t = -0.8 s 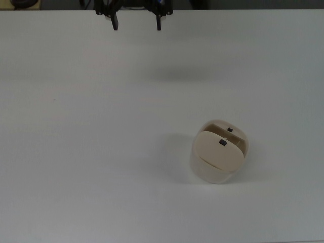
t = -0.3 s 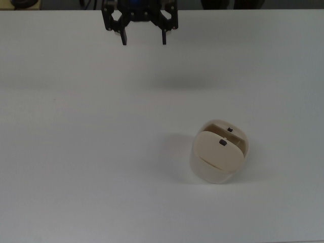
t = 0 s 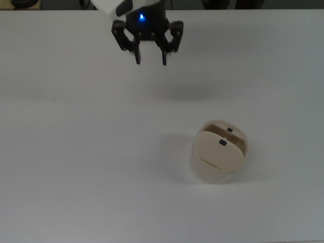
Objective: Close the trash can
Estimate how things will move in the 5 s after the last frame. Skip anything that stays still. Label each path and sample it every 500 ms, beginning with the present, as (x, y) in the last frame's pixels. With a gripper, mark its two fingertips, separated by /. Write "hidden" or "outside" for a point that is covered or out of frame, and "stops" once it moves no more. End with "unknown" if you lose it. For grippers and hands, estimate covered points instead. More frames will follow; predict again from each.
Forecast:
beige trash can lid: (219, 151) (219, 151) (219, 151) (219, 151) (219, 151) (222, 147) stops
gripper: (139, 62)/(165, 63) (170, 98)/(174, 98) (179, 116)/(179, 116) (189, 137)/(190, 137) (203, 146)/(203, 146) (225, 144)/(226, 144) (236, 136)/(236, 136) (231, 136)/(232, 136) (233, 134)/(233, 135) (225, 110)/(226, 110) (182, 65)/(188, 65)

